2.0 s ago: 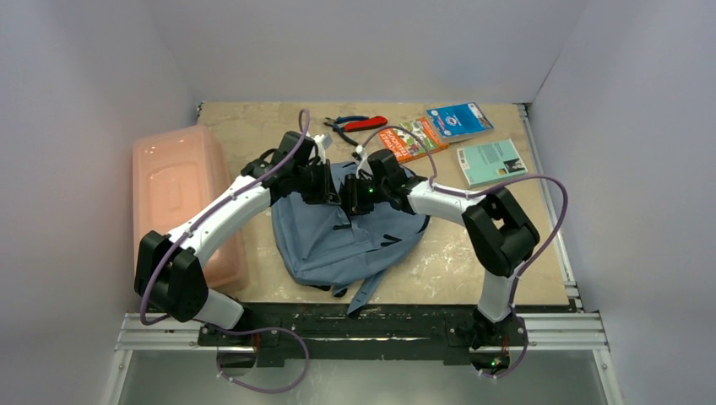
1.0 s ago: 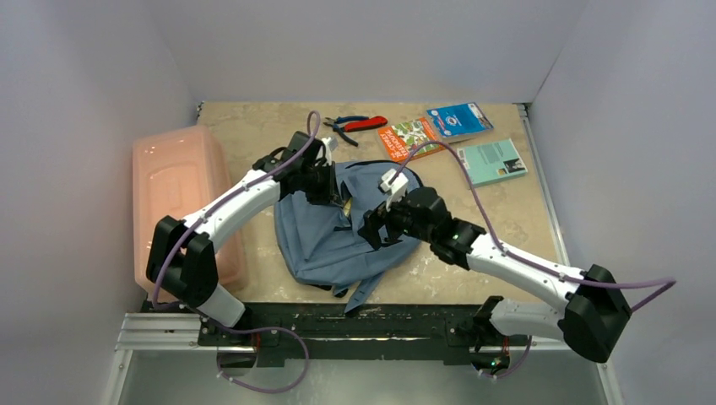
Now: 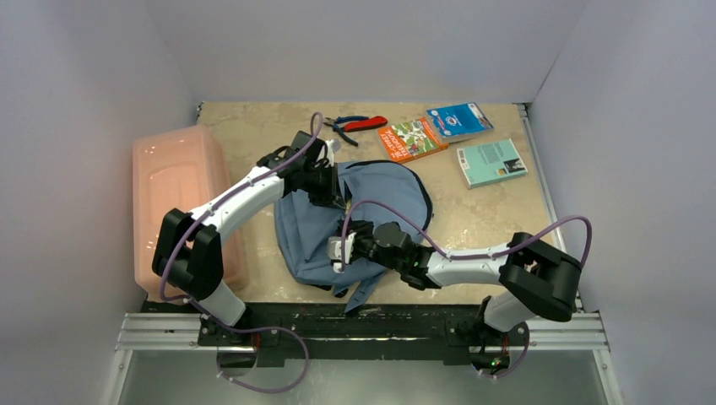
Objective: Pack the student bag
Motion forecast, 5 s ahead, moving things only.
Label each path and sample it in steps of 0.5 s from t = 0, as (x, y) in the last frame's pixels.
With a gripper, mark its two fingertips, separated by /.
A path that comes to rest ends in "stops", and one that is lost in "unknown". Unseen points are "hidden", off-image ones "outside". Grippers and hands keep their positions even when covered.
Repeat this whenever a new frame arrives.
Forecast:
blue-grey backpack: (349, 226) (349, 226) (348, 226) (346, 230) (346, 230) (341, 227) (331, 218) (318, 200) (332, 192) (340, 208) (344, 217)
robot's left gripper: (345, 207)/(345, 206) (344, 207)/(345, 206) (324, 201)/(347, 200) (315, 244)/(334, 246) (338, 243)/(352, 247) (343, 245)/(344, 245) (335, 245)/(336, 245) (332, 255)/(332, 255) (321, 220)/(339, 218) (335, 211)/(341, 211) (343, 222)/(344, 222)
robot's right gripper: (336, 230)/(337, 221) (336, 236)/(338, 223) (335, 224)/(336, 224) (334, 227)/(335, 227) (338, 226)/(339, 226) (334, 213)/(334, 213) (327, 182)/(327, 182) (313, 135)/(313, 135) (336, 134)/(336, 134) (339, 162)/(339, 162) (347, 160)/(347, 160)

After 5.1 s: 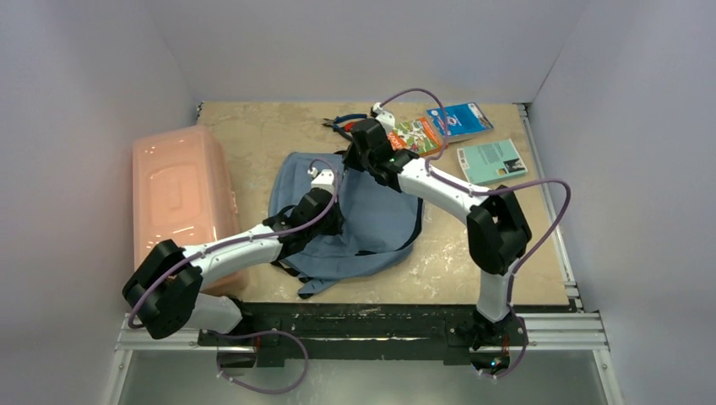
blue-grey backpack: (346, 218) (343, 219) (346, 237) (343, 231) (341, 229) (337, 229) stops
robot's left gripper: (343, 223)/(344, 224) (341, 227)/(342, 227) (341, 244)/(342, 244) (341, 233)/(342, 233) (341, 225)/(342, 225) (336, 224)/(337, 223) (333, 224)/(334, 224) (333, 221)/(334, 221) (333, 220)/(334, 220) (333, 222)/(334, 222) (318, 249)/(334, 244)
robot's right gripper: (347, 153)/(347, 153) (349, 149)/(349, 149) (371, 148)/(397, 148) (393, 233)/(416, 231) (368, 249)/(388, 237) (354, 267)/(362, 260) (360, 274)/(361, 273) (346, 269)/(352, 264) (339, 267)/(347, 259) (342, 258)/(342, 258) (353, 269)/(353, 269)

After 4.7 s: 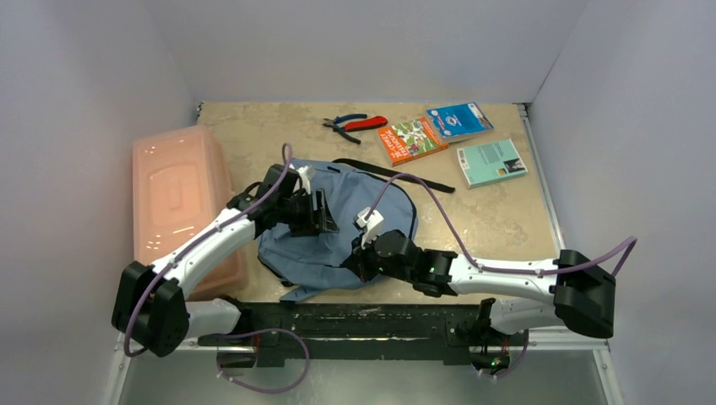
blue-grey backpack: (335, 226) (337, 225) (335, 223) (334, 219) (336, 209) (338, 201) (341, 202) (345, 204) (347, 205) (352, 205) (355, 205)
robot's left gripper: (321, 233)/(338, 229) (323, 281)/(338, 265) (337, 281)/(348, 264) (338, 273)/(339, 271) (335, 249)/(336, 248) (333, 244)/(334, 243) (332, 241)/(332, 242) (327, 248)/(337, 246) (323, 256)/(334, 243) (331, 248)/(332, 247) (332, 240)/(332, 239)
robot's right gripper: (344, 263)/(344, 263) (358, 280)/(359, 280) (356, 283)/(356, 283) (363, 274)/(366, 272) (356, 277)/(357, 276) (338, 264)/(351, 253) (349, 258)/(351, 257) (347, 268)/(348, 268) (347, 270)/(347, 270) (341, 275)/(341, 275) (334, 268)/(341, 263)

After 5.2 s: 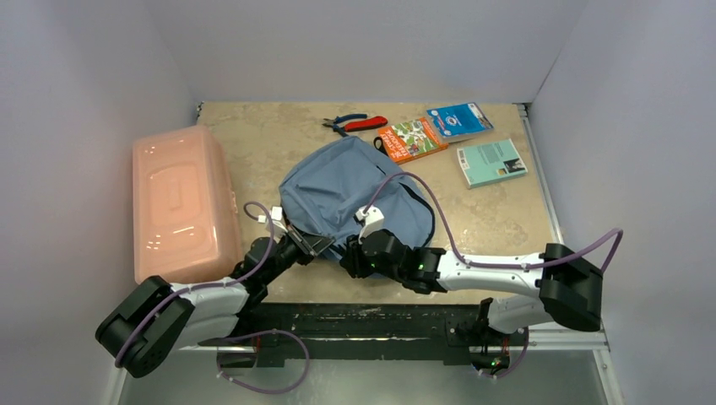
robot's right gripper: (340, 262)/(348, 258) (349, 249)/(356, 247) (344, 252)/(348, 250) (343, 247)/(347, 245) (343, 245)/(346, 244) (366, 240)/(366, 240) (393, 247)/(393, 246) (364, 257)/(372, 256) (361, 269)/(370, 264) (364, 267)/(367, 265) (368, 264)/(368, 264)

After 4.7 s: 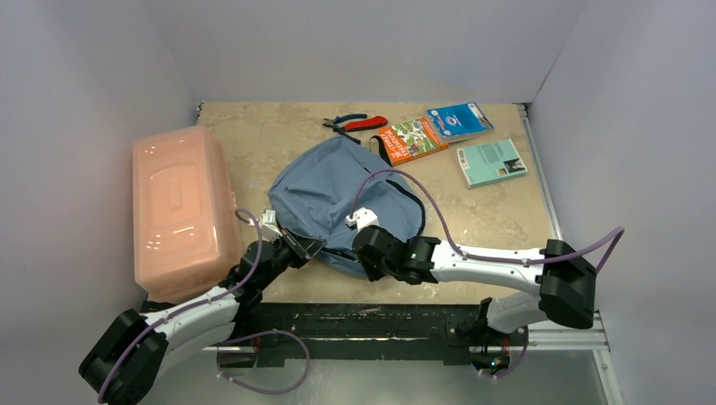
blue-grey backpack: (345, 206) (343, 206) (341, 206) (339, 206) (338, 206) (334, 205) (335, 205) (334, 206) (333, 218) (330, 234) (327, 240)
robot's left gripper: (323, 241)/(324, 240) (319, 243)/(319, 243) (315, 244)/(315, 243) (312, 243)/(317, 242) (335, 220)/(354, 237) (366, 237)/(379, 252) (369, 230)/(379, 241) (374, 236)/(375, 237) (340, 226)/(340, 227) (335, 230)/(336, 231) (344, 241)/(348, 245)
robot's right gripper: (366, 265)/(366, 265) (370, 268)/(370, 268) (386, 264)/(386, 264) (403, 241)/(403, 241) (391, 237)/(391, 237) (392, 235)/(392, 235) (391, 236)/(391, 236) (392, 236)/(392, 236) (424, 215)/(424, 215) (416, 187)/(416, 187) (418, 187)/(419, 187)

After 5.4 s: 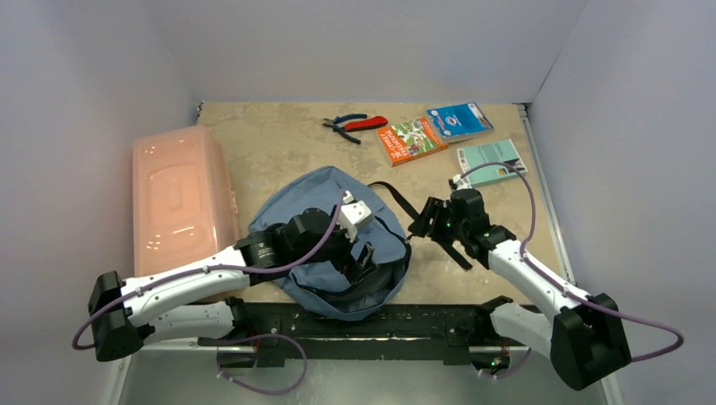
robot's left gripper: (358, 241)/(378, 267) (381, 253)/(398, 282) (384, 250)/(402, 280) (383, 254)/(383, 255) (374, 260)/(374, 261) (369, 263)/(369, 265) (370, 240)/(370, 242) (363, 229)/(364, 230) (358, 234)/(359, 236) (359, 243)/(360, 244) (369, 256)/(376, 270)
robot's right gripper: (410, 227)/(426, 232) (403, 230)/(414, 238) (408, 228)/(408, 228) (411, 228)/(411, 228) (392, 209)/(392, 209) (370, 188)/(370, 188) (391, 170)/(391, 170) (401, 211)/(413, 210) (377, 235)/(384, 226) (381, 226)/(383, 222) (389, 219)/(389, 219)

